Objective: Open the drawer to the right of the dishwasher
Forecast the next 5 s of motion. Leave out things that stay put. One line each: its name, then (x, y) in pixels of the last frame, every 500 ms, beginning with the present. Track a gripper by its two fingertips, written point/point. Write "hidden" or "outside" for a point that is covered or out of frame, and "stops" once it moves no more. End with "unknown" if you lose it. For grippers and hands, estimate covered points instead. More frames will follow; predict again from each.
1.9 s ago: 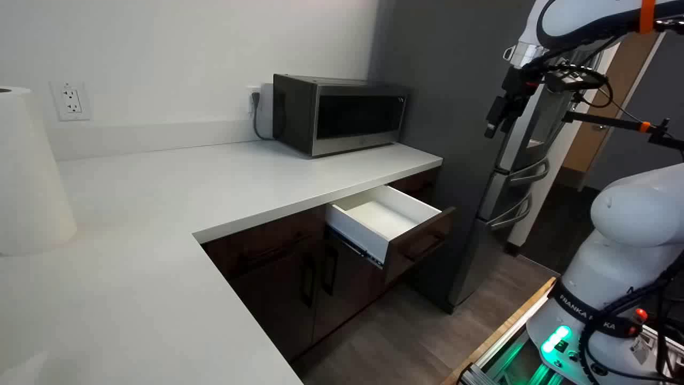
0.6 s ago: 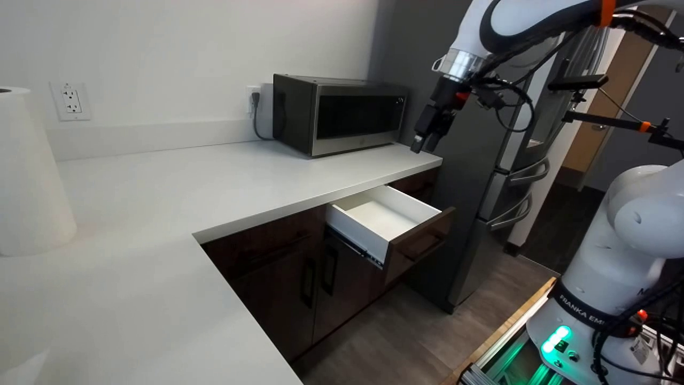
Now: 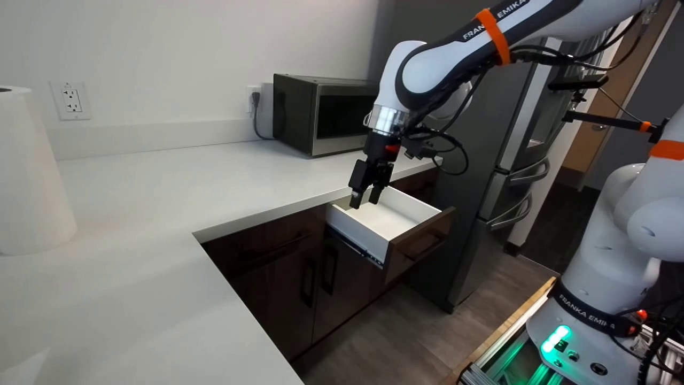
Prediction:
gripper: (372, 203)/(355, 208) (364, 207)/(347, 212) (349, 231)/(331, 239) (320, 260)/(297, 270) (317, 259)/(294, 269) (295, 263)/(271, 272) (280, 290)/(254, 300) (281, 308)/(253, 319) (282, 320)/(253, 331) (273, 328)/(242, 337) (273, 329)/(241, 338)

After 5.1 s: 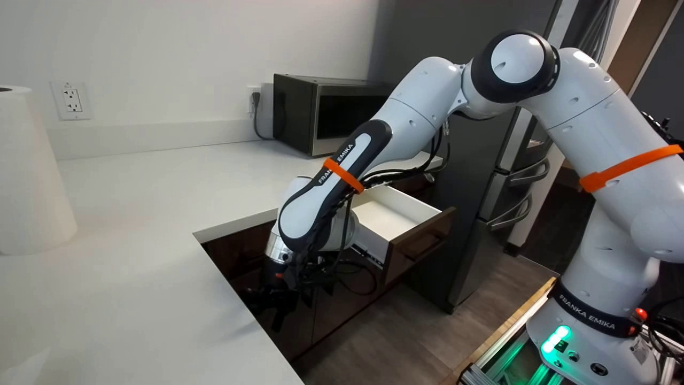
wide white drawer with dark wood front: hidden hidden (219, 362) (243, 350) stops
gripper: (274, 329)/(243, 338) (288, 331)/(258, 341) (325, 319)/(298, 331) (360, 306)/(337, 317) (367, 273)/(347, 284) (335, 226)/(322, 242) (297, 225)/(295, 240) (296, 272)/(302, 279) (319, 277)/(319, 277) (304, 270)/(305, 270) (303, 269)/(303, 269)

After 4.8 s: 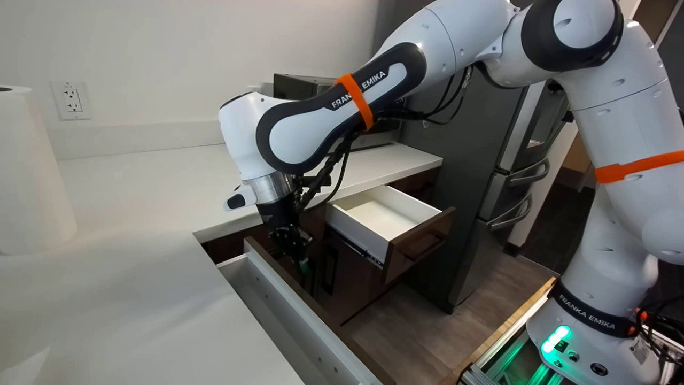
wide white drawer with dark wood front: (245, 349) (245, 349) (250, 346) (256, 343) (264, 340) (285, 329) (304, 319) (317, 312) (326, 307) stops
gripper: (305, 270)/(305, 270) (286, 266)/(286, 267) (269, 270)/(270, 270) (270, 275)/(270, 276) (287, 274)/(287, 274) (313, 271)/(314, 271) (336, 267)/(336, 267) (351, 264)/(351, 265) (361, 264)/(362, 264) (359, 259)/(359, 259) (335, 226)/(347, 237)

